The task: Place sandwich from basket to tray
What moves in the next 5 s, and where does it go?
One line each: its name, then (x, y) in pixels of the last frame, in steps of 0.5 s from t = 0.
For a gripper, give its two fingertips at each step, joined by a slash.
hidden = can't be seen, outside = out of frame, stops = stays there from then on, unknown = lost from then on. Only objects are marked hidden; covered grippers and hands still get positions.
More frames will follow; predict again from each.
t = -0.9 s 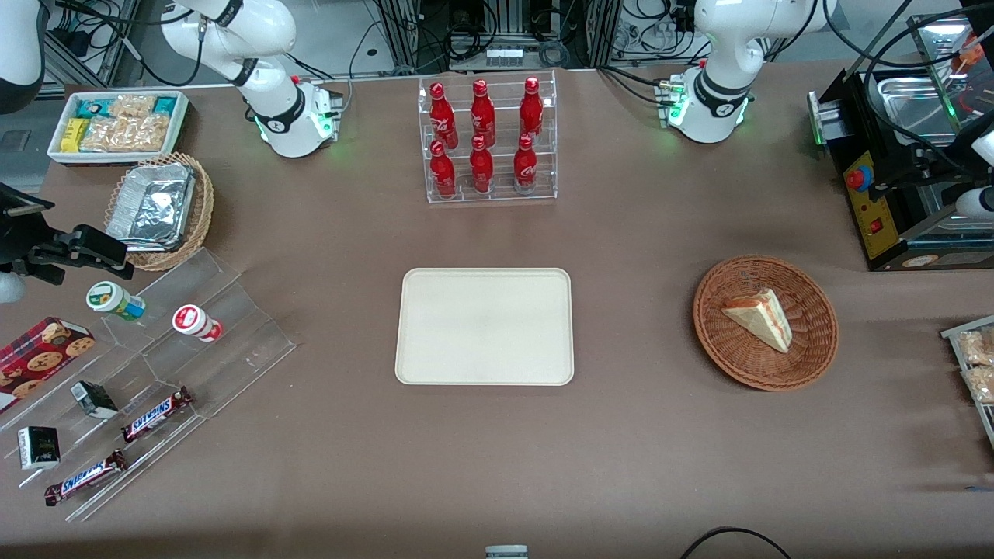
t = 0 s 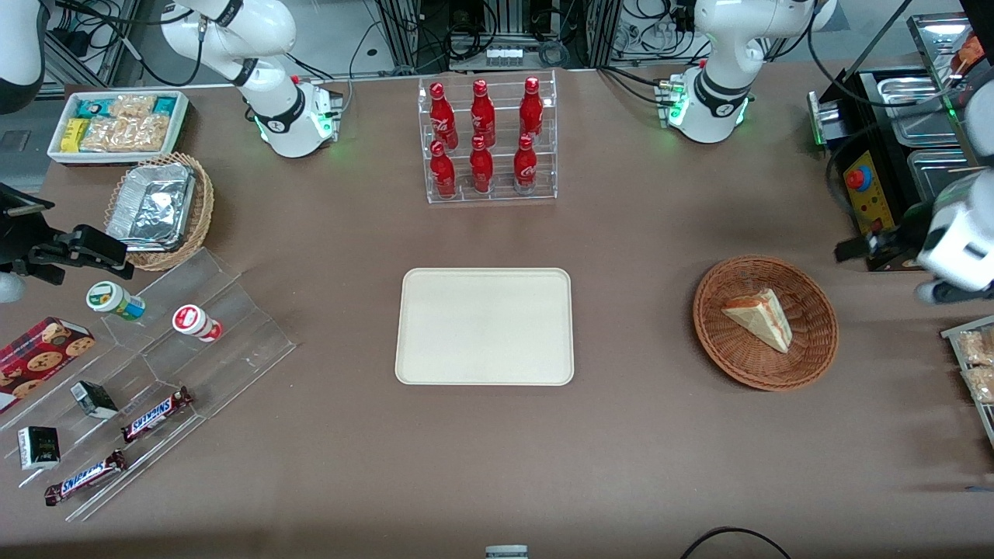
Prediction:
triangular sandwich: (761, 318) (761, 318) (761, 318) (761, 318) (761, 318) (761, 318) (766, 313) (759, 293) (681, 291) (599, 301) (549, 313)
gripper: (839, 257)/(894, 245) (804, 291)/(844, 270) (785, 308)/(814, 282) (764, 326)/(787, 296) (755, 328)/(776, 298) (744, 322)/(756, 305) (757, 309)/(762, 302) (757, 277)/(765, 271) (670, 265)/(681, 260) (579, 269)/(590, 267) (537, 291)/(546, 290)

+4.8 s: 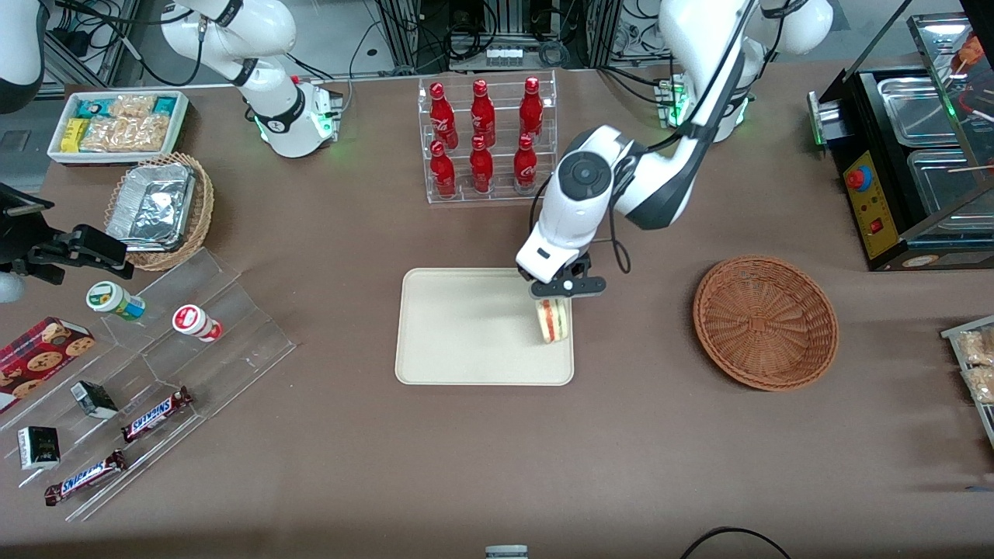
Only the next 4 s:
gripper: (542, 283)/(552, 283) (530, 293)/(539, 292) (531, 294)/(540, 294) (525, 294)/(547, 296) (515, 292)/(556, 295) (516, 275)/(560, 275) (582, 230)/(636, 226) (688, 213)/(746, 208) (786, 209)/(846, 203)

